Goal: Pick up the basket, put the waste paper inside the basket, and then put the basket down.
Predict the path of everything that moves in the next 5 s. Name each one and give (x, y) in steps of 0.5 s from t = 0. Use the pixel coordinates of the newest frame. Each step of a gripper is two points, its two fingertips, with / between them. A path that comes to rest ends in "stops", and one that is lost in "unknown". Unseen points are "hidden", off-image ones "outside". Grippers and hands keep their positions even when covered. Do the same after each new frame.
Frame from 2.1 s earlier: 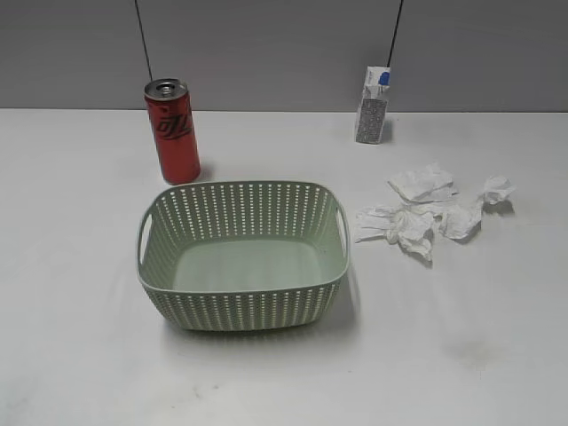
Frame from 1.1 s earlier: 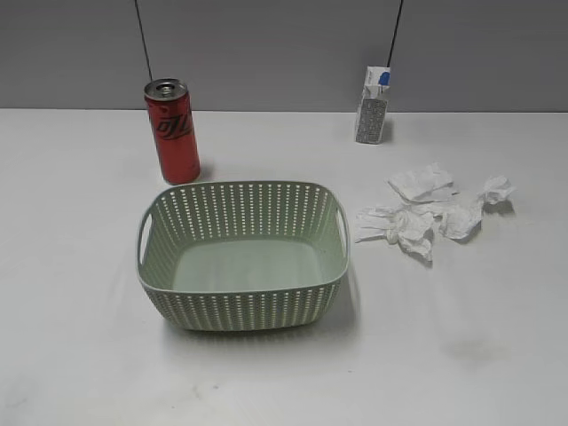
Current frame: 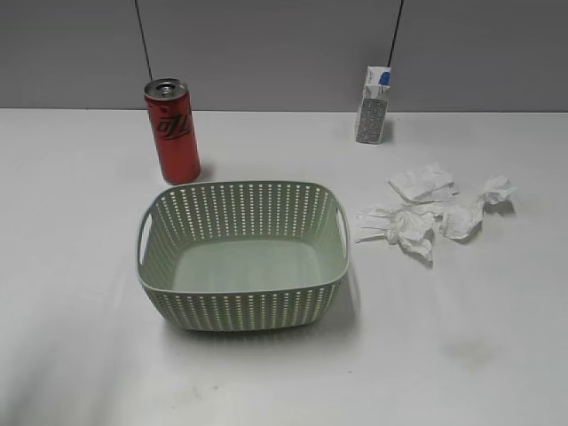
green perforated plastic basket: (243, 254) (243, 254) (241, 254) (233, 249) (213, 220) (210, 202) (210, 202) (210, 202) (215, 201) (228, 197) (240, 194)
folded white tissue: (422, 184) (422, 184) (422, 184) (422, 184) (422, 184) (422, 184) (422, 184) (423, 185) (402, 190) (347, 199) (293, 208)
robot's left gripper: outside (100, 183)/(148, 187) (134, 249)/(176, 253) (161, 256)/(162, 256) (136, 198)/(136, 198) (133, 188)/(133, 188) (134, 188)/(134, 188) (134, 188)/(134, 188) (134, 193)/(134, 193) (139, 166)/(139, 166) (174, 173)/(174, 173)
robot's right gripper: outside outside outside outside outside outside (453, 132)/(482, 126) (414, 173)/(452, 163) (405, 193)/(433, 183) (413, 131)/(413, 131) (280, 137)/(284, 135)

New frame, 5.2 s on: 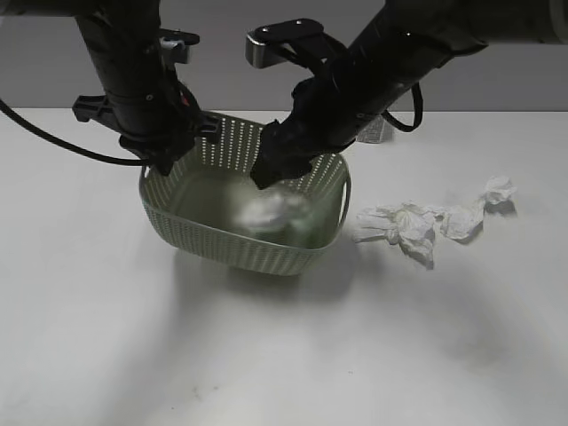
green perforated plastic basket: (245, 193) (239, 196) (234, 200) (234, 200) (234, 200) (235, 200) (235, 200) (234, 201) (234, 202) (236, 201) (243, 198)
folded white tissue: (272, 212) (276, 235) (272, 239) (272, 239) (272, 239) (273, 239) (272, 240) (271, 241) (271, 242) (273, 240) (280, 236)
large crumpled white tissue: (399, 228) (399, 228) (399, 228) (396, 173) (290, 101) (269, 215) (261, 225) (259, 227) (260, 228) (262, 226) (269, 223)
twisted white tissue: (471, 210) (471, 210) (471, 210) (471, 210) (471, 210) (471, 210) (471, 210) (471, 210) (462, 165) (308, 185) (281, 218)
robot's left gripper: (173, 175)/(173, 175) (166, 176)/(166, 176) (161, 178)/(161, 178) (160, 178)/(160, 178) (162, 179)/(162, 179) (163, 178)/(163, 178) (163, 178)/(163, 178) (162, 180)/(162, 180) (160, 181)/(160, 181) (163, 182)/(163, 182) (167, 181)/(167, 181)
robot's right gripper: (258, 180)/(291, 163) (377, 160)/(417, 148) (384, 242)/(419, 227) (400, 213)/(402, 213) (303, 121)/(304, 120) (265, 216)/(296, 191) (410, 131)/(455, 119) (441, 228)/(480, 215) (456, 210)/(458, 210) (280, 145)/(284, 143) (242, 181)/(277, 157)

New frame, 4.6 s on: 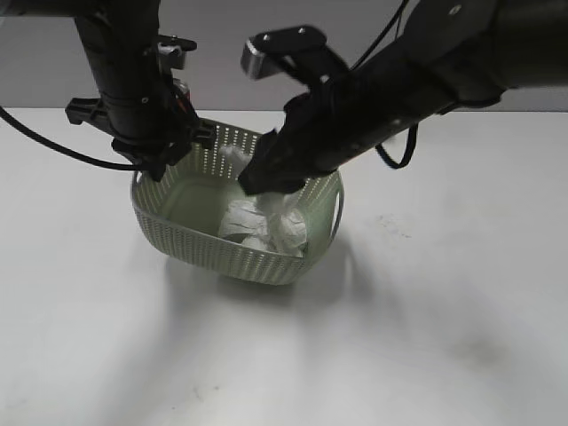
green perforated plastic basket: (237, 201) (246, 197) (282, 186) (286, 199) stops
large crumpled white tissue: (263, 225) (271, 222) (311, 203) (311, 214) stops
twisted white tissue: (269, 193) (284, 222) (319, 201) (319, 210) stops
robot's left gripper: (164, 181)/(164, 181) (171, 180)/(171, 180) (212, 189)/(212, 189) (191, 200)/(237, 199) (87, 118)/(142, 118) outside outside outside stops
robot's right gripper: (250, 181)/(267, 173) (273, 148)/(310, 124) outside outside (538, 42)/outside (566, 141)/outside outside outside stops

